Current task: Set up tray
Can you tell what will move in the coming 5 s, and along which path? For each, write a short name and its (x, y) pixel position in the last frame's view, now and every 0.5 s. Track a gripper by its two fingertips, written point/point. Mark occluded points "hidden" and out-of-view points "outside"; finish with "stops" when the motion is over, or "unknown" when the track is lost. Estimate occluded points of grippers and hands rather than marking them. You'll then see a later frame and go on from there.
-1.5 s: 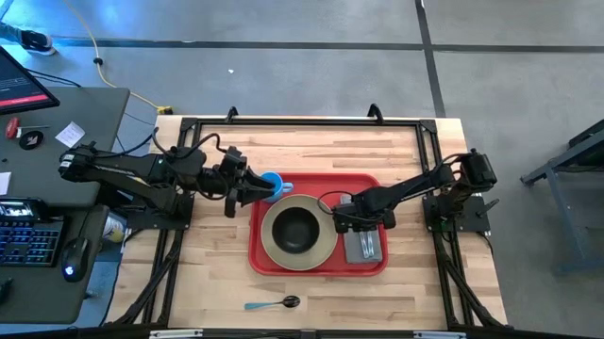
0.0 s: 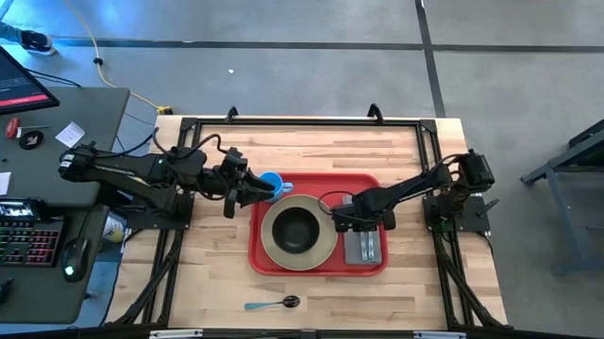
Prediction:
robot's left gripper: (275, 189)/(274, 196) (275, 189)/(274, 196) (275, 189)/(274, 196) (275, 189)/(274, 196) (275, 190)/(274, 196) (275, 190)/(274, 196) (275, 190)/(274, 196) (275, 193)/(274, 199) (274, 196)/(273, 202) (274, 196)/(273, 202) (271, 208)/(268, 214)
robot's right gripper: (361, 229)/(363, 229) (357, 234)/(360, 234) (355, 230)/(360, 230) (369, 224)/(371, 224) (364, 227)/(366, 227) (365, 229)/(370, 229) (365, 227)/(370, 226) (364, 225)/(369, 224) (363, 218)/(368, 218) (367, 217)/(372, 217) (363, 213)/(368, 213)

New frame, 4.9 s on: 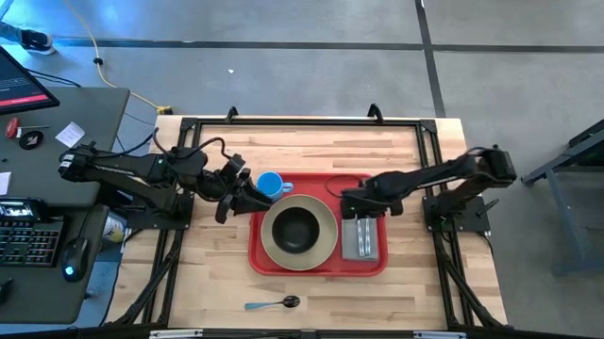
spoon with blue handle: (273, 303) (273, 303) (273, 303) (273, 303) (273, 303) (273, 303) (277, 299) (299, 280) (320, 260) (341, 226) (348, 217)
robot's left gripper: (273, 203)/(270, 209) (241, 257)/(238, 263) (249, 288)/(247, 296) (269, 293)/(268, 306) (275, 298)/(274, 310) (274, 300)/(274, 312) (275, 301)/(275, 302) (289, 306)/(289, 306) (318, 272)/(318, 273) (347, 222)/(347, 222) (352, 215)/(352, 215)
robot's right gripper: (363, 214)/(368, 214) (350, 230)/(354, 229) (348, 251)/(351, 249) (360, 272)/(362, 269) (363, 285)/(365, 281) (358, 276)/(360, 273) (359, 278)/(361, 275) (359, 278)/(361, 274) (364, 258)/(364, 253) (357, 244)/(356, 238) (349, 232)/(345, 220)

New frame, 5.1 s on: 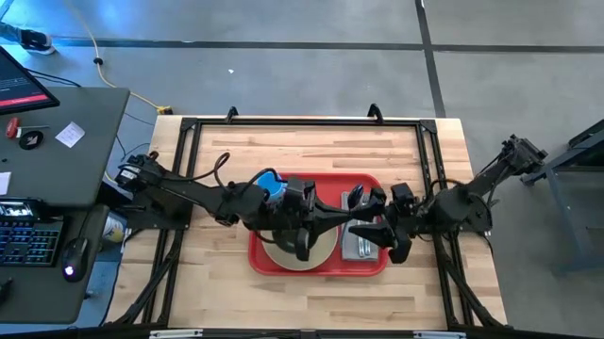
spoon with blue handle: (349, 217) (349, 216) (349, 216) (348, 216) (348, 216) (348, 216) (346, 212) (344, 202) (344, 197) (346, 208) (348, 220)
robot's left gripper: (352, 217)/(352, 217) (352, 216)/(352, 217) (352, 217)/(352, 218) (352, 216)/(352, 216) (352, 216)/(352, 216) (352, 215)/(353, 217) (349, 215)/(351, 227) (314, 198)/(319, 214) (267, 173)/(268, 187) (259, 160)/(261, 174) (259, 161)/(261, 174)
robot's right gripper: (349, 228)/(344, 215) (350, 229)/(344, 216) (349, 229)/(345, 220) (346, 229)/(345, 227) (345, 228)/(344, 226) (344, 226)/(344, 225) (344, 222)/(344, 222) (339, 210)/(339, 210) (343, 203)/(343, 203) (352, 217)/(353, 217) (350, 224)/(350, 224)

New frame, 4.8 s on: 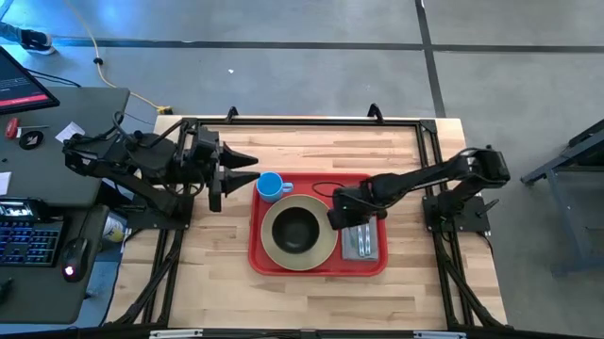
robot's left gripper: (259, 160)/(261, 174) (259, 161)/(261, 175) (259, 162)/(261, 175) (260, 162)/(262, 175) (260, 162)/(262, 175) (259, 163)/(262, 176) (259, 163)/(262, 176) (259, 163)/(262, 176) (254, 161)/(256, 174) (240, 172)/(240, 178) (231, 176)/(231, 177)
robot's right gripper: (348, 226)/(348, 226) (348, 230)/(348, 230) (350, 229)/(350, 229) (350, 229)/(353, 230) (349, 229)/(351, 229) (350, 223)/(352, 223) (351, 220)/(353, 220) (349, 223)/(351, 223) (344, 228)/(346, 228) (352, 199)/(353, 198) (374, 180)/(374, 180)

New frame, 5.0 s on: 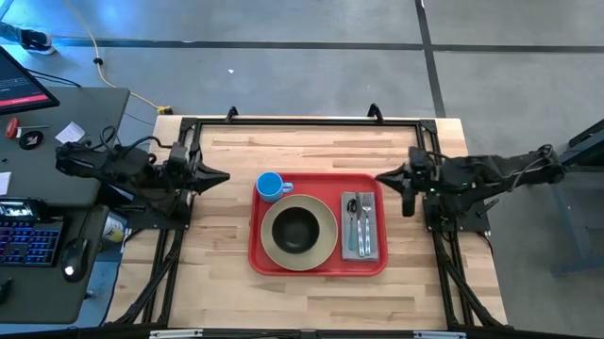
robot's left gripper: (231, 176)/(231, 177) (227, 176)/(227, 177) (239, 182)/(239, 182) (243, 198)/(243, 199) (243, 198)/(243, 199) (244, 194)/(244, 196) (244, 197)/(244, 198) (244, 188)/(244, 195) stops
robot's right gripper: (374, 180)/(374, 180) (384, 178)/(384, 178) (388, 174)/(388, 174) (381, 189)/(381, 189) (378, 189)/(378, 189) (376, 197)/(376, 197) stops

